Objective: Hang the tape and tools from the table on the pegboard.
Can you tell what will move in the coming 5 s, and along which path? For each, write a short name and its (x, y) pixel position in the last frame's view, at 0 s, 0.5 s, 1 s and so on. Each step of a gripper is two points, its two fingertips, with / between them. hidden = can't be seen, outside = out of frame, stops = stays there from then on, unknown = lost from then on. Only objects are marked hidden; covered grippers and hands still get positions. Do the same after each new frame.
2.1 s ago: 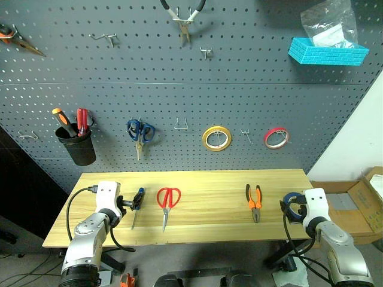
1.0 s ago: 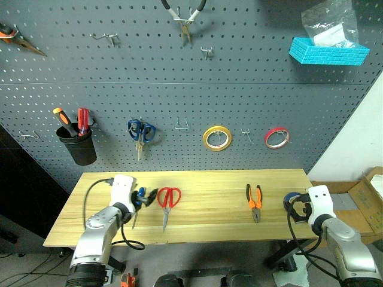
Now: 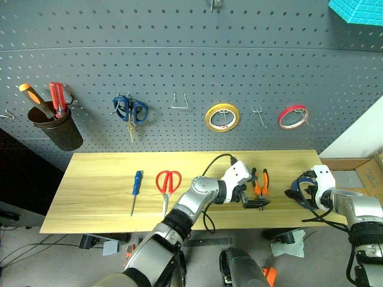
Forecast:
blue tape roll: (305, 191) (306, 189) (305, 191) (306, 183) (286, 164) (260, 143) (257, 137) (257, 138) (253, 133) (257, 128) (264, 123)
left gripper: (259, 178)/(271, 202) (264, 175)/(278, 199) (266, 177)/(280, 201) (251, 170)/(265, 191) (219, 172)/(235, 190) (194, 170)/(212, 185) (197, 161)/(216, 175) (201, 159)/(219, 173) (199, 174)/(216, 190) (193, 192)/(210, 211) (192, 188)/(209, 207)
right gripper: (285, 192)/(308, 188) (288, 196)/(308, 191) (298, 197)/(305, 194) (297, 192)/(303, 188) (275, 179)/(280, 174) (251, 161)/(254, 154) (250, 155)/(253, 148) (251, 159)/(255, 148) (249, 177)/(261, 155) (252, 185)/(267, 172) (259, 175)/(273, 174)

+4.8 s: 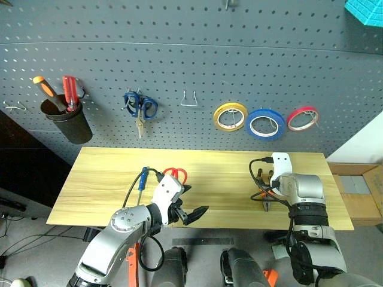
blue tape roll: (264, 124) (264, 120) (264, 119) (265, 119) (263, 128) (263, 135) (266, 138) (266, 139) (270, 136) (272, 132) (273, 132)
orange and black pliers: (265, 189) (265, 185) (266, 185) (259, 187) (231, 162) (209, 110) (200, 86) (194, 80) (196, 81) (200, 77) (203, 90)
red-handled scissors: (173, 188) (170, 185) (170, 184) (170, 185) (172, 190) (173, 194) (176, 195) (177, 195) (178, 192) (178, 188) (179, 187)
blue-handled screwdriver: (142, 187) (139, 184) (138, 184) (137, 184) (141, 189) (144, 192) (146, 193) (147, 193) (148, 190) (148, 186) (149, 184)
left gripper: (191, 187)/(209, 206) (193, 190)/(210, 209) (194, 190)/(211, 210) (192, 194)/(210, 213) (178, 196)/(200, 209) (146, 165)/(173, 172) (137, 151)/(165, 156) (152, 144)/(178, 152) (153, 140)/(179, 149) (150, 143)/(175, 152) (149, 144)/(174, 153)
right gripper: (259, 173)/(273, 172) (260, 178)/(272, 177) (263, 184)/(271, 182) (253, 188)/(263, 183) (222, 165)/(235, 152) (198, 117)/(217, 99) (189, 92)/(210, 74) (183, 84)/(204, 69) (185, 84)/(205, 71) (190, 81)/(209, 66) (193, 96)/(211, 81)

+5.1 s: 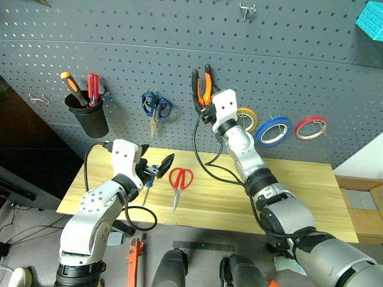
blue tape roll: (274, 132) (275, 132) (275, 132) (272, 131) (269, 130) (269, 130) (267, 130) stops
orange and black pliers: (203, 93) (205, 94) (203, 94) (200, 94) (197, 94) (197, 94) (195, 94) stops
left gripper: (149, 145)/(174, 154) (151, 141)/(177, 149) (157, 151)/(181, 156) (156, 169)/(179, 175) (156, 188)/(178, 194) (159, 191)/(181, 196) (160, 191)/(181, 197) (162, 193)/(179, 197) (166, 195)/(175, 197) (169, 196)/(172, 197) (169, 196)/(172, 198)
right gripper: (193, 99)/(211, 84) (194, 103)/(220, 88) (212, 152)/(234, 129) (214, 177)/(230, 151) (216, 201)/(226, 174) (220, 207)/(229, 180) (227, 217)/(242, 193) (226, 219)/(242, 195) (225, 215)/(241, 191) (225, 213)/(240, 188) (225, 212)/(241, 188)

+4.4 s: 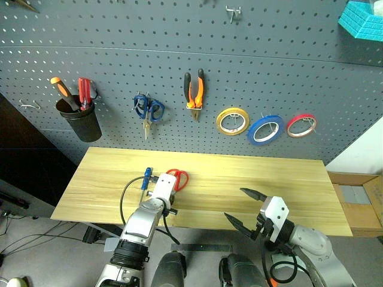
blue tape roll: (266, 130) (265, 130) (264, 131) (263, 131) (263, 133) (262, 134) (262, 136) (261, 137) (261, 137) (259, 137) (261, 133)
orange and black pliers: (194, 94) (193, 95) (193, 96) (193, 97) (193, 99) (194, 101) (194, 103) (194, 104) (194, 104) (193, 104) (192, 100)
red-handled scissors: (174, 188) (174, 189) (173, 189) (171, 186) (164, 162) (156, 139) (142, 118) (145, 130) (148, 130) (146, 126) (143, 121)
left gripper: (169, 196)/(172, 197) (169, 196)/(172, 198) (168, 197)/(172, 198) (166, 194)/(169, 195) (158, 172)/(162, 173) (150, 150)/(155, 151) (137, 130)/(143, 132) (142, 143)/(147, 144) (144, 141)/(148, 142) (132, 154)/(153, 157) (119, 162)/(148, 166)
right gripper: (224, 213)/(240, 188) (225, 212)/(241, 188) (226, 211)/(242, 187) (226, 209)/(242, 186) (220, 196)/(239, 173) (215, 184)/(235, 161) (209, 168)/(232, 145) (205, 158)/(228, 136) (202, 158)/(225, 136) (201, 177)/(221, 153) (192, 190)/(209, 164)

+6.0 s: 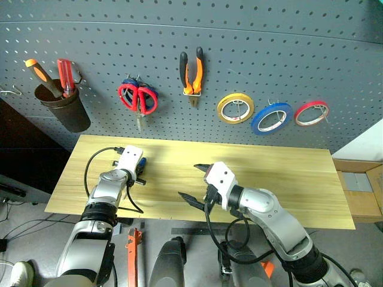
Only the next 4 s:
blue tape roll: (272, 118) (271, 123) (267, 136) (266, 139) (270, 132) (272, 127) (273, 127) (272, 129) (263, 135)
orange and black pliers: (192, 77) (195, 82) (199, 100) (200, 104) (200, 95) (200, 89) (200, 88) (201, 91) (196, 102)
red-handled scissors: (138, 104) (141, 107) (153, 120) (154, 122) (149, 115) (149, 110) (149, 109) (149, 110) (148, 121)
blue-handled screwdriver: (136, 178) (133, 172) (96, 128) (89, 73) (85, 65) (89, 90) (94, 104) (96, 105) (94, 112)
left gripper: (127, 169)/(143, 172) (130, 163)/(138, 165) (95, 119)/(102, 120) (87, 67)/(94, 67) (82, 60)/(90, 60) (86, 79)/(93, 79) (69, 70)/(101, 71) (82, 69)/(122, 73) (147, 115)/(183, 119)
right gripper: (178, 192)/(193, 166) (187, 180)/(205, 157) (180, 154)/(202, 131) (175, 127)/(200, 106) (177, 125)/(203, 105) (183, 128)/(208, 109) (182, 129)/(208, 108) (189, 130)/(215, 110) (221, 146)/(247, 134)

